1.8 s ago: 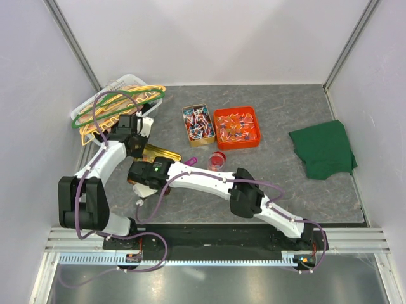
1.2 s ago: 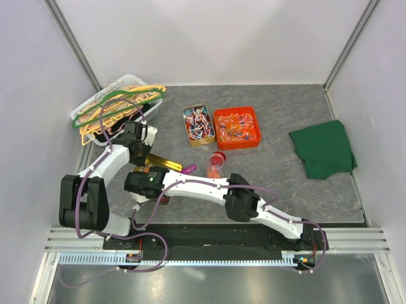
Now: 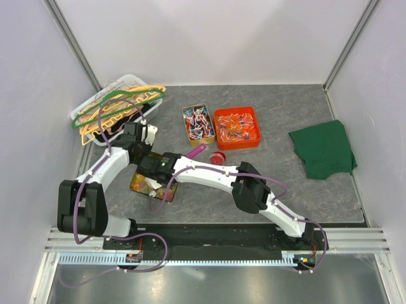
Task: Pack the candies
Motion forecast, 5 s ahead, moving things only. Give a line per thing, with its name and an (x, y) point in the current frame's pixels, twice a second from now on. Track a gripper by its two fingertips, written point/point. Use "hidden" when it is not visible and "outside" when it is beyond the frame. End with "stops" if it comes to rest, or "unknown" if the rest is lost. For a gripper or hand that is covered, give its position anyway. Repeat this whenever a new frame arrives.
purple scoop: (181, 160) (185, 154) (188, 149) stops
robot's left gripper: (143, 162)/(143, 162) (142, 164)/(142, 164) (144, 166)/(144, 167) (137, 157)/(148, 161) (133, 148)/(152, 155) (128, 146)/(147, 152) (127, 146)/(146, 152) (128, 147)/(147, 153) (129, 149)/(148, 155) (130, 149)/(149, 155) (133, 147)/(151, 154)
robot's right gripper: (188, 160)/(185, 157) (191, 149)/(189, 146) (194, 143)/(194, 143) (206, 129)/(205, 127) (189, 139)/(187, 127) (181, 147)/(178, 136) (181, 152)/(178, 141) (184, 154)/(181, 143) (183, 154)/(181, 144) (183, 153)/(182, 144) (182, 141)/(181, 134)

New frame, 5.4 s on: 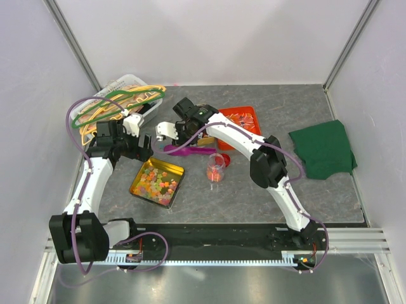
purple scoop: (188, 150) (188, 151) (186, 151) (186, 142) (186, 129) (189, 126) (191, 120) (201, 115) (199, 132) (203, 130) (203, 138)
robot's left gripper: (134, 146)/(152, 152) (135, 147)/(153, 153) (135, 147)/(153, 154) (135, 147)/(153, 153) (136, 134)/(154, 142) (154, 119)/(165, 126) (158, 118)/(166, 124) (143, 103)/(156, 118) (148, 101)/(160, 124) (161, 119)/(165, 142) (185, 123)/(186, 142)
robot's right gripper: (186, 147)/(185, 139) (191, 157)/(189, 149) (192, 156)/(191, 152) (191, 152)/(191, 152) (189, 132)/(189, 132) (197, 130)/(197, 130) (196, 127)/(196, 127) (210, 117)/(210, 117) (205, 139)/(205, 139) (209, 134)/(209, 134) (208, 144)/(208, 144)

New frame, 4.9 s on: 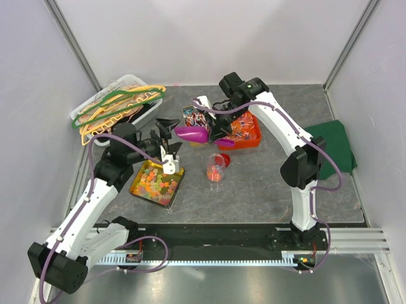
purple scoop: (202, 137) (207, 144) (209, 146) (211, 141) (196, 130) (188, 144) (199, 123) (205, 115) (209, 111) (209, 113) (209, 115)
robot's left gripper: (181, 122)/(182, 142) (190, 126)/(190, 141) (192, 136)/(191, 139) (193, 136)/(193, 139) (180, 127)/(181, 130) (174, 142)/(175, 144) (184, 118)/(186, 120) (192, 113)/(193, 113) (193, 111)/(194, 111) (194, 115)/(194, 115) (193, 117)/(194, 117)
robot's right gripper: (208, 142)/(208, 142) (211, 150)/(211, 150) (214, 151)/(214, 151) (219, 149)/(217, 142) (233, 137)/(232, 125) (226, 134)/(231, 117) (215, 134)/(221, 117) (213, 131)/(221, 115) (218, 128)/(224, 116) (219, 123)/(222, 116) (217, 123)/(221, 115)

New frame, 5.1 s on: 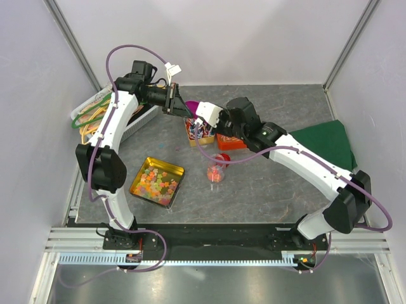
purple scoop: (209, 116) (208, 120) (208, 123) (210, 125) (211, 127) (209, 127) (208, 125) (209, 127) (205, 133) (203, 138) (191, 159)
robot's left gripper: (193, 117)/(194, 117) (192, 122)/(192, 122) (191, 126)/(192, 126) (192, 129)/(192, 129) (191, 131)/(192, 130) (163, 119)/(167, 120) (148, 158)/(155, 162) (141, 161)/(147, 165) (142, 159)/(145, 161) (145, 163)/(146, 165) (151, 157)/(151, 157)
robot's right gripper: (217, 123)/(220, 115) (216, 127)/(219, 121) (217, 130)/(219, 123) (217, 131)/(218, 125) (216, 133)/(218, 126) (216, 133)/(217, 126) (215, 130)/(216, 123) (215, 131)/(217, 125) (212, 136)/(213, 130) (210, 142)/(211, 135) (203, 158)/(202, 151)

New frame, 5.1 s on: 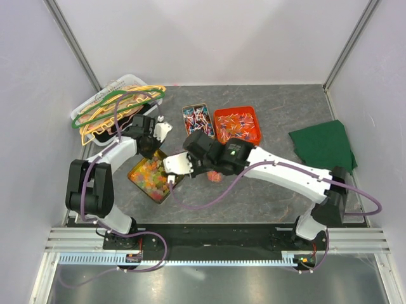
gold tin of star candies: (154, 176) (162, 167) (162, 166) (162, 167) (162, 169) (163, 170) (163, 172) stops
purple scoop: (189, 162) (180, 155) (180, 159) (180, 164) (180, 169) (174, 175) (171, 178) (171, 180) (171, 179) (170, 173) (171, 167)
robot's left gripper: (153, 154)/(153, 154) (157, 145)/(157, 145) (155, 143)/(155, 143) (155, 147)/(155, 147) (155, 147)/(155, 147) (154, 147)/(154, 147) (154, 149)/(154, 149) (153, 155)/(153, 155) (154, 153)/(154, 153) (157, 149)/(157, 149) (157, 150)/(157, 150)
robot's right gripper: (201, 160)/(200, 153) (195, 153)/(193, 147) (192, 156)/(189, 151) (189, 162)/(187, 156) (189, 170)/(187, 165) (177, 174)/(176, 168) (172, 176)/(171, 171) (172, 185)/(172, 180) (177, 183)/(177, 178) (180, 169)/(180, 163) (177, 170)/(177, 164)

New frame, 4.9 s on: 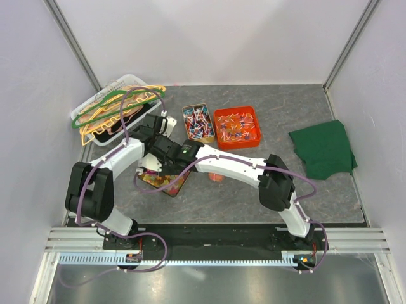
gold tin of star candies: (164, 173) (163, 177) (161, 176) (156, 171) (148, 164) stops
purple scoop: (170, 168) (174, 166) (182, 157) (212, 149) (231, 153) (237, 156) (238, 156) (241, 156) (250, 153) (248, 153) (243, 146)
robot's left gripper: (157, 150)/(157, 150) (156, 155)/(156, 155) (151, 156)/(151, 156) (144, 156)/(144, 156) (134, 151)/(134, 151) (134, 149)/(134, 149) (135, 148)/(137, 149) (132, 147)/(136, 148) (132, 147)/(138, 147) (134, 144)/(140, 145) (139, 136)/(147, 138)
robot's right gripper: (177, 169)/(176, 163) (181, 172)/(181, 166) (192, 159)/(192, 153) (226, 150)/(226, 144) (246, 151)/(245, 145) (253, 154)/(252, 148) (255, 153)/(254, 147) (256, 152)/(254, 147) (254, 153)/(252, 147) (252, 152)/(250, 146) (244, 143)/(242, 137)

